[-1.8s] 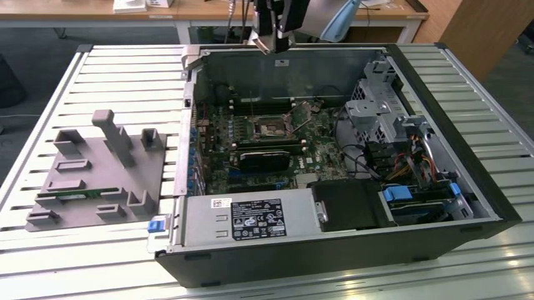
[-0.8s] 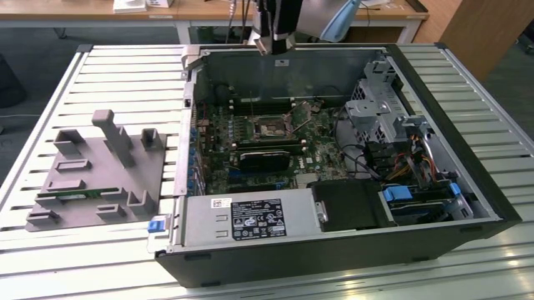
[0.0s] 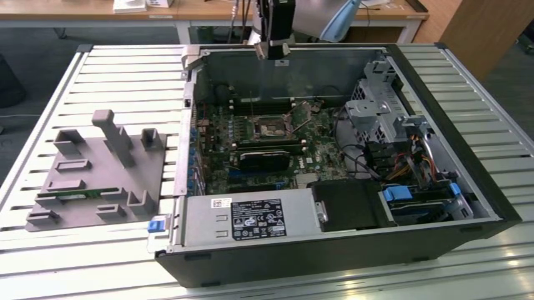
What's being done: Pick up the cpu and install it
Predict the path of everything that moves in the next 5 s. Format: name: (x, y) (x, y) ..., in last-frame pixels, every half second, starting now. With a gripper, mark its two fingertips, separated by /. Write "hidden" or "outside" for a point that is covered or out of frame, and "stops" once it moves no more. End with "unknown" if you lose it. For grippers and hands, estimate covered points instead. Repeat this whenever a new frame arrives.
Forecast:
square silver CPU chip: (273, 49) (273, 53) (273, 55) (273, 58) (273, 61) (272, 63) (272, 67) (272, 71) (273, 75) (273, 78) (272, 82)
gripper: (275, 63)/(269, 48) (275, 67)/(269, 52) (275, 69)/(270, 53) (275, 72)/(269, 56) (275, 74)/(269, 59) (274, 77)/(269, 62) (273, 81)/(270, 65) (274, 84)/(271, 69) (274, 88)/(270, 72) (274, 92)/(270, 76) (273, 95)/(270, 80)

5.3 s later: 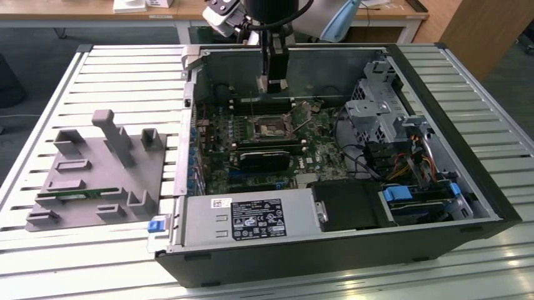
square silver CPU chip: (272, 84) (272, 87) (272, 89) (272, 91) (272, 93) (272, 96) (273, 98) (272, 100) (272, 103) stops
gripper: (273, 97)/(270, 81) (273, 99)/(269, 84) (273, 101)/(269, 86) (272, 103)/(269, 88) (272, 105)/(269, 90) (273, 108)/(269, 93) (273, 111)/(270, 96) (272, 113)/(270, 98) (272, 114)/(270, 99) stops

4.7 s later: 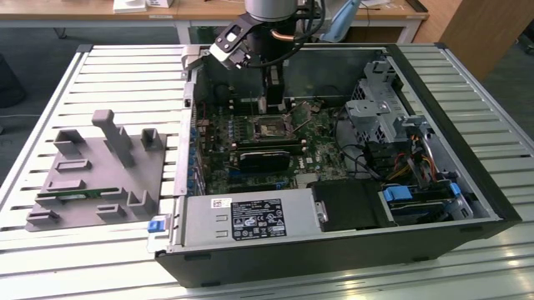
square silver CPU chip: (272, 105) (273, 108) (273, 110) (274, 112) (274, 114) (274, 115) (274, 117) (274, 118) (274, 119) stops
gripper: (272, 117)/(270, 102) (272, 119)/(270, 104) (274, 121)/(271, 106) (274, 122)/(272, 108) (274, 124)/(272, 110) (274, 126)/(272, 111) (274, 127)/(271, 112) (274, 128)/(271, 113) stops

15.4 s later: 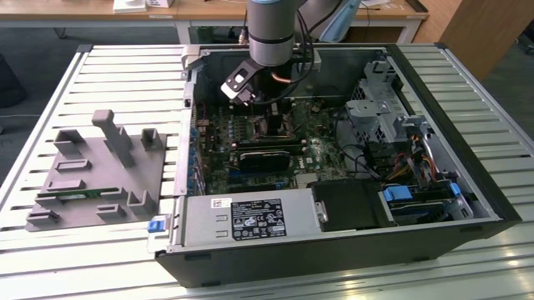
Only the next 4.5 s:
gripper: (272, 137)/(270, 123) (272, 138)/(269, 124) (272, 138)/(270, 124) (272, 139)/(269, 122) (272, 138)/(269, 120) (272, 135)/(270, 118) (272, 130)/(270, 118) (272, 126)/(271, 121) (271, 122)/(271, 122) (272, 121)/(272, 121)

